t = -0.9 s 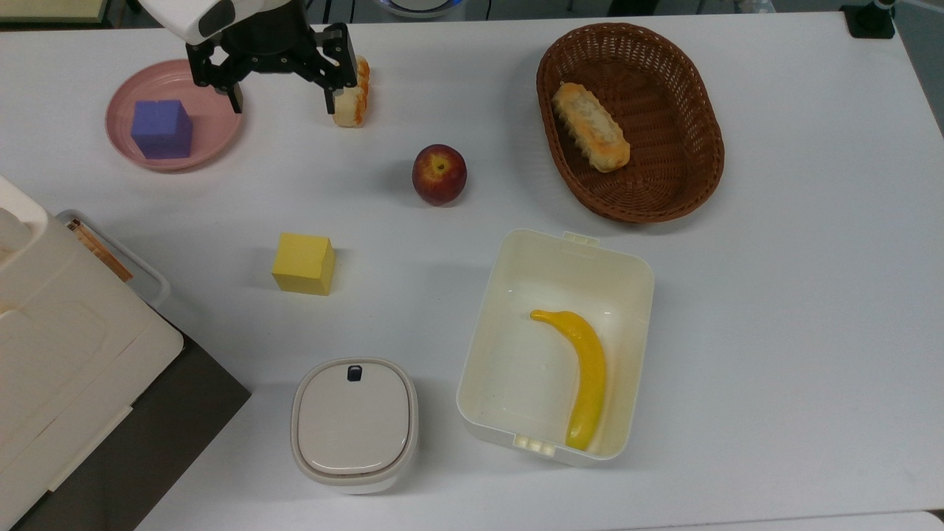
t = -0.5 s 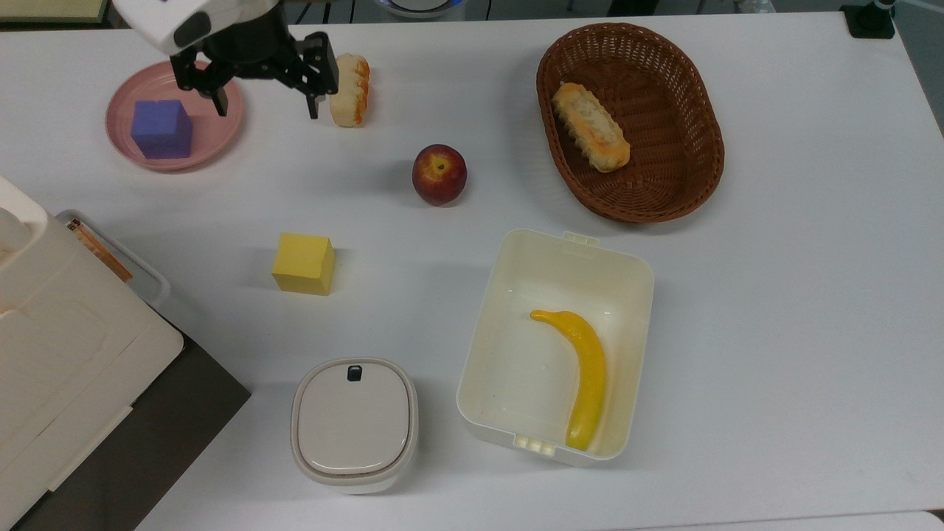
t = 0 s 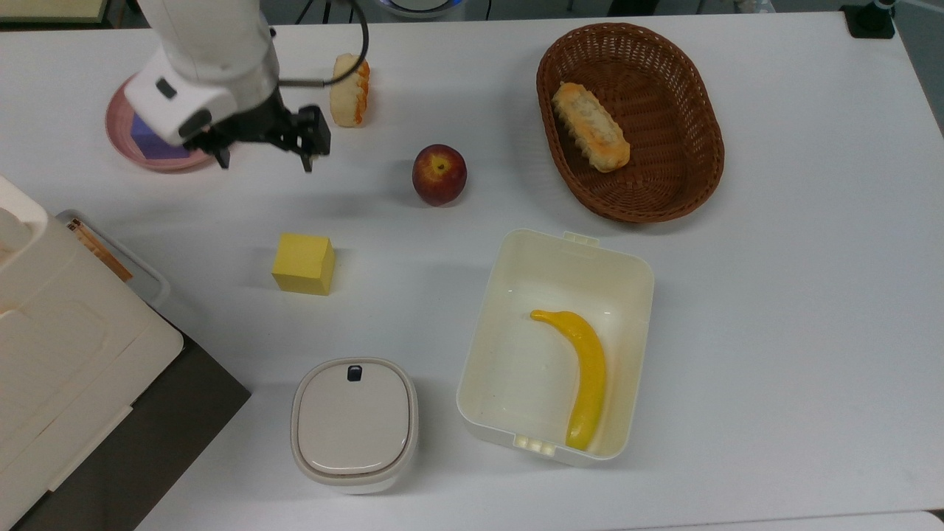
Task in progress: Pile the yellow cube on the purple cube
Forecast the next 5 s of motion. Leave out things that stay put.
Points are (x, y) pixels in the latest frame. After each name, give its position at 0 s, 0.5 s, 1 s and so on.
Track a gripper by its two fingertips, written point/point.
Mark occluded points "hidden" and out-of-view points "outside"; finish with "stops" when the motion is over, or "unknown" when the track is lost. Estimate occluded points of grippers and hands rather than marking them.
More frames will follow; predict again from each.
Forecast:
yellow cube: (304, 264) (304, 264) (304, 264) (305, 265) (234, 174) (166, 118) (131, 71) (135, 72) (139, 104) (142, 115) (145, 115)
gripper: (229, 162)/(304, 165) (256, 216)/(324, 218) (281, 248)/(345, 254) (288, 256)/(330, 261) (210, 156)/(254, 164) (140, 92)/(184, 103) (97, 55)/(140, 63) (120, 52)/(160, 56) (120, 95)/(159, 99) (115, 104)/(170, 109) (109, 81)/(178, 82)

